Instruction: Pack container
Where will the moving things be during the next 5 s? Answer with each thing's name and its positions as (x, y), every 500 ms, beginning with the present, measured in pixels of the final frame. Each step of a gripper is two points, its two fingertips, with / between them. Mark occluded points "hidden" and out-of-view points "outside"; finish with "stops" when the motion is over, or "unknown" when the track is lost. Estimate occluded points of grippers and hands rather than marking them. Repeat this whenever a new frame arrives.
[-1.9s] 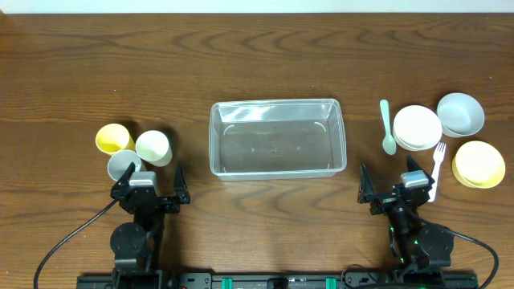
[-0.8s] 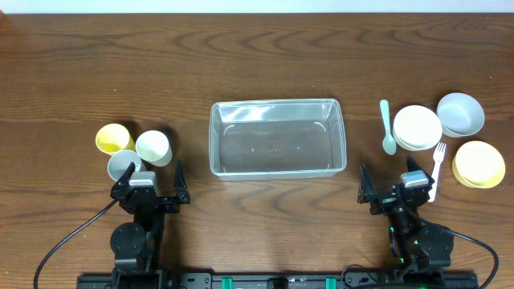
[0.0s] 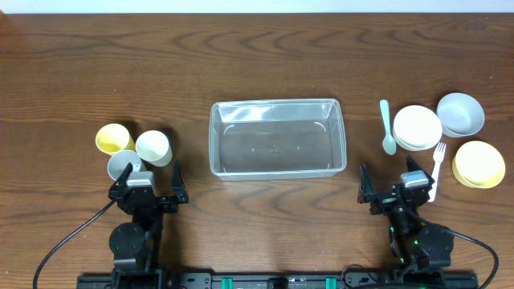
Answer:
white cup: (154, 149) (154, 149) (154, 149) (154, 149) (154, 149) (154, 149) (156, 149) (160, 139) (189, 100) (224, 124) (227, 129)
robot's left gripper: (133, 164)/(175, 163) (133, 164)/(175, 163) (133, 164)/(175, 163) (130, 162)/(173, 158) (128, 138)/(172, 130) (146, 135)/(184, 127) (168, 145)/(180, 143) (174, 143)/(174, 143) (217, 98)/(218, 98) (247, 127)/(247, 127) (232, 130)/(245, 133)
robot's right gripper: (362, 164)/(405, 156) (362, 164)/(405, 156) (361, 164)/(404, 156) (369, 148)/(412, 147) (372, 119)/(416, 123) (362, 129)/(402, 134) (360, 135)/(400, 139) stops

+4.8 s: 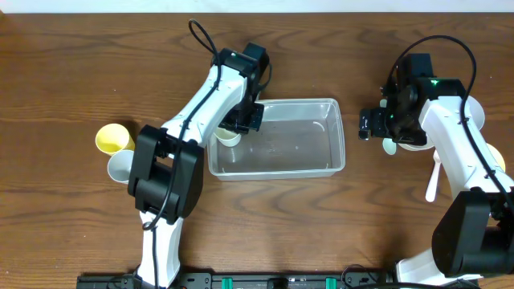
yellow cup: (115, 140) (115, 140) (115, 140) (115, 141) (124, 130) (142, 96) (222, 136) (228, 155) stops
robot's left gripper: (241, 131)/(244, 132) (217, 97)/(241, 103) (105, 103)/(133, 94) (122, 147)/(143, 137) (132, 137)/(133, 137) (163, 93)/(164, 93) (238, 143)/(239, 143) (239, 155)/(242, 156) (230, 159)/(243, 163) (134, 113)/(162, 109) (128, 166)/(150, 157)

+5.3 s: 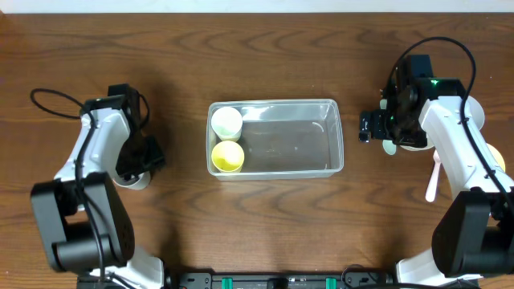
grey cup: (130, 171) (141, 156) (172, 117) (212, 124) (251, 130) stops
robot's left gripper: (142, 176)/(159, 168) (147, 158)/(148, 158) (221, 94)/(222, 94) (268, 124)/(268, 125) (263, 133)/(266, 135) (254, 106)/(271, 117) (145, 82)/(172, 80) (123, 104)/(147, 95) stops
robot's right gripper: (361, 138)/(401, 143) (361, 139)/(401, 144) (361, 139)/(401, 143) (361, 139)/(401, 143) (361, 139)/(401, 143) (361, 139)/(401, 144) (375, 104)/(414, 107) (384, 106)/(426, 108) (384, 131)/(405, 132) (392, 131)/(397, 131) (395, 132)/(395, 132)

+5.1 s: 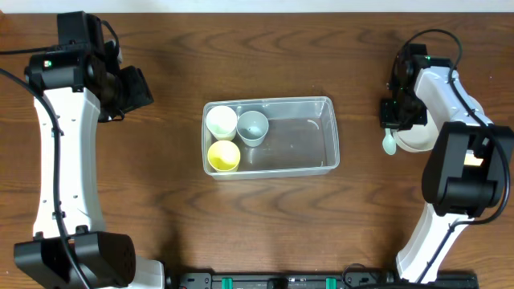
white bowl: (417, 130) (349, 89) (297, 114) (296, 126) stops
grey bowl: (459, 115) (459, 115) (459, 115) (459, 115) (459, 115) (459, 115) (459, 115) (458, 123) (462, 112) (370, 61) (301, 107)
robot's right gripper: (395, 132)/(395, 132) (345, 79)/(345, 79) (280, 135)/(280, 135) (286, 144)/(293, 137) (291, 131)/(308, 120) (422, 70)/(460, 73) (429, 114)/(457, 121) (437, 121)/(438, 121) (441, 103)/(441, 103) (342, 71)/(342, 71) (285, 131)/(285, 131)

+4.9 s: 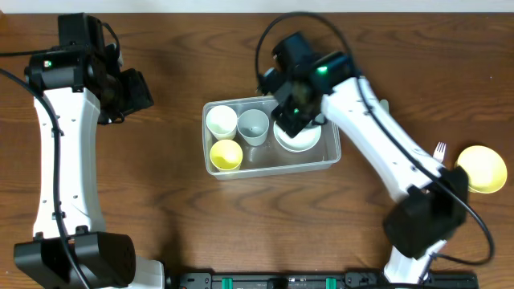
grey bowl: (302, 104) (297, 127) stops
yellow bowl: (480, 169) (480, 169) (480, 169) (480, 169) (480, 171) (478, 177) (480, 137) (389, 92) (317, 95) (301, 120) (297, 125)
robot's right gripper: (285, 127)/(285, 127) (280, 139)/(295, 125) (370, 73)/(401, 72) (483, 118)/(511, 138) (458, 153)/(479, 169) (464, 166)/(464, 166) (469, 141)/(469, 141) (349, 76)/(349, 76) (286, 125)/(286, 125) (283, 132)/(290, 125) (353, 70)/(381, 65)

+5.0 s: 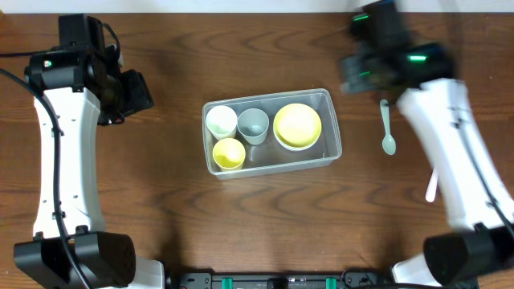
mint green spoon: (387, 128) (387, 128) (387, 128) (387, 128) (387, 128) (386, 124) (387, 104) (342, 101) (281, 144) (283, 145) (287, 163)
robot's right gripper: (353, 70)/(381, 65) (388, 103)/(415, 106) (379, 124)/(403, 127) (377, 132)/(400, 135) (384, 137)/(393, 138) (387, 137)/(391, 138) (388, 123)/(391, 124) (317, 98)/(319, 96) (289, 151)/(289, 148) (291, 152)/(291, 148) (291, 151)/(291, 139)

